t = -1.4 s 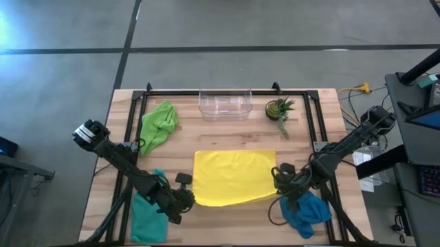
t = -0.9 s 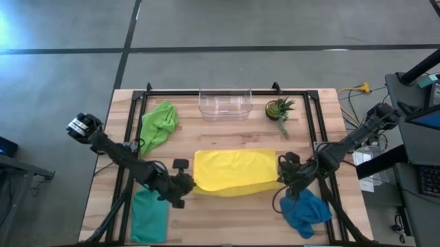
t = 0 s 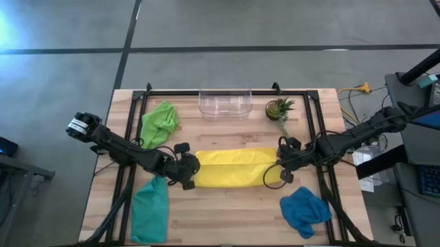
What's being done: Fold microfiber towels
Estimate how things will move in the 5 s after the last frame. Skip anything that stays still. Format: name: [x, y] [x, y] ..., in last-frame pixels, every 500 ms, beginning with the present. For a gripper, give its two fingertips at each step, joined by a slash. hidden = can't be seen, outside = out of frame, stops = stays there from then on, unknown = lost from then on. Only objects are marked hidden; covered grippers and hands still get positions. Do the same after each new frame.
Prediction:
robot's left gripper: [200, 164]/[200, 164] [200, 158]/[200, 158] [198, 155]/[198, 155] [197, 150]/[197, 150] [196, 151]/[196, 151] [197, 149]/[197, 149] [197, 145]/[198, 150] [208, 145]/[210, 152] [200, 148]/[200, 152] [200, 154]/[200, 154] [197, 161]/[197, 161]
robot's right gripper: [276, 162]/[276, 162] [275, 155]/[275, 155] [275, 148]/[275, 148] [275, 148]/[275, 148] [274, 149]/[274, 149] [273, 146]/[274, 145] [272, 143]/[275, 139] [267, 145]/[269, 143] [257, 168]/[258, 166] [251, 175]/[252, 173] [259, 173]/[260, 171]

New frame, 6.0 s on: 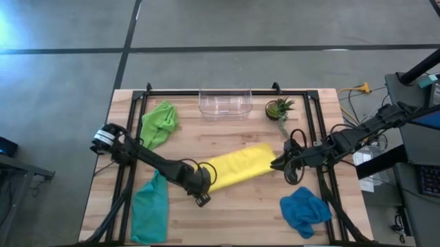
yellow microfiber towel: [234, 168] [235, 170] [235, 170] [236, 172] [237, 173] [239, 176] [240, 180] [240, 180] [240, 180] [238, 180] [231, 178]
robot's left gripper: [203, 192]/[203, 192] [218, 205]/[218, 205] [205, 174]/[205, 174] [198, 168]/[198, 168] [202, 184]/[202, 184] [216, 206]/[216, 206] [227, 198]/[227, 198] [242, 155]/[242, 155] [257, 152]/[257, 152] [250, 146]/[250, 146] [233, 142]/[233, 142]
robot's right gripper: [271, 167]/[271, 164] [272, 167]/[272, 164] [275, 169]/[275, 166] [277, 172]/[277, 169] [279, 173]/[278, 170] [278, 173]/[278, 170] [277, 172]/[277, 170] [276, 168]/[276, 165] [273, 160]/[274, 158] [273, 157]/[274, 154] [273, 155]/[274, 153]

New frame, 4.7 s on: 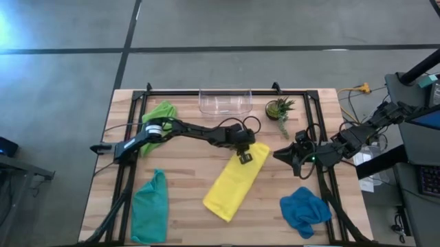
yellow microfiber towel: [237, 180] [227, 176] [223, 176] stops
robot's left gripper: [245, 145]/[245, 145] [224, 141]/[224, 141] [218, 141]/[218, 141] [204, 145]/[204, 145] [175, 209]/[175, 209] [185, 220]/[184, 221] [201, 209]/[197, 217] [208, 211]/[203, 216] [213, 209]/[208, 214] [212, 211]/[206, 215] [208, 211]/[205, 213]
robot's right gripper: [273, 155]/[274, 153] [273, 155]/[274, 153] [273, 153]/[273, 151] [270, 154]/[271, 152] [264, 159]/[265, 157] [263, 158]/[264, 155] [263, 158]/[264, 156] [264, 169]/[265, 166] [266, 173]/[266, 170] stops

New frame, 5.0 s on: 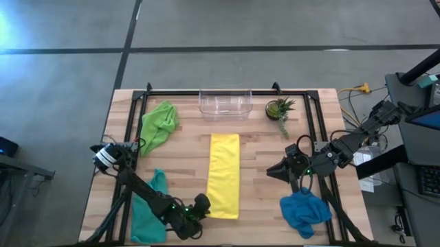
robot's right gripper: [267, 174]/[267, 171] [267, 174]/[267, 171] [267, 174]/[267, 171] [265, 180]/[265, 177] [253, 232]/[251, 228] [237, 230]/[233, 223] [237, 221]/[235, 217] [237, 220]/[235, 216] [235, 216]/[234, 213] [236, 217]/[236, 217] [236, 217]/[236, 217]

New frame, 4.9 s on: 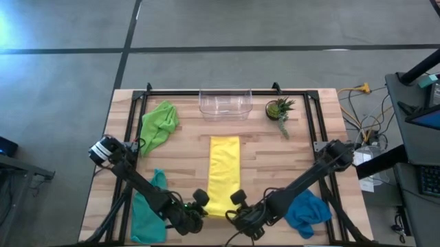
yellow microfiber towel: [223, 178] [224, 182] [223, 181] [223, 178] [224, 174] [223, 171] [222, 168] [222, 162] [221, 157] [221, 157] [219, 171]
robot's left gripper: [208, 214]/[208, 214] [207, 217]/[207, 217] [206, 216]/[206, 216] [208, 201]/[208, 201] [211, 187]/[211, 187] [211, 171]/[211, 171] [211, 163]/[211, 163] [212, 157]/[212, 157] [211, 148]/[211, 148] [213, 162]/[213, 162] [207, 200]/[207, 200]
robot's right gripper: [236, 217]/[236, 217] [240, 220]/[240, 220] [238, 212]/[238, 212] [239, 200]/[239, 200] [241, 187]/[241, 187] [239, 175]/[239, 175] [238, 165]/[238, 165] [238, 159]/[238, 159] [238, 151]/[238, 151] [238, 163]/[238, 163] [241, 204]/[241, 204]

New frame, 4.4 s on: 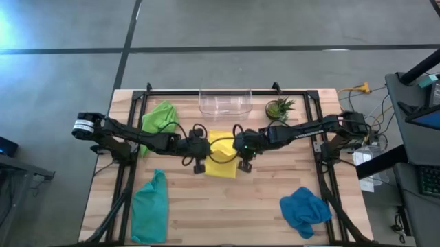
yellow microfiber towel: [221, 154] [220, 168] [218, 182] [217, 193] [218, 192] [218, 192] [218, 192] [218, 192] [218, 192] [217, 189] [217, 186]
robot's left gripper: [213, 154]/[213, 154] [207, 194]/[207, 194] [203, 217]/[203, 217] [211, 229]/[211, 229] [214, 224]/[214, 224] [214, 223]/[214, 223] [214, 223]/[214, 223] [214, 223]/[214, 223] [214, 223]/[214, 223] [211, 216]/[211, 216] [206, 202]/[206, 202]
robot's right gripper: [238, 157]/[238, 157] [240, 196]/[240, 196] [253, 227]/[253, 227] [249, 227]/[249, 226] [249, 231]/[247, 219] [244, 233]/[243, 220] [242, 230]/[241, 220] [241, 226]/[241, 226] [241, 226]/[241, 226] [239, 213]/[239, 213] [234, 197]/[234, 197]

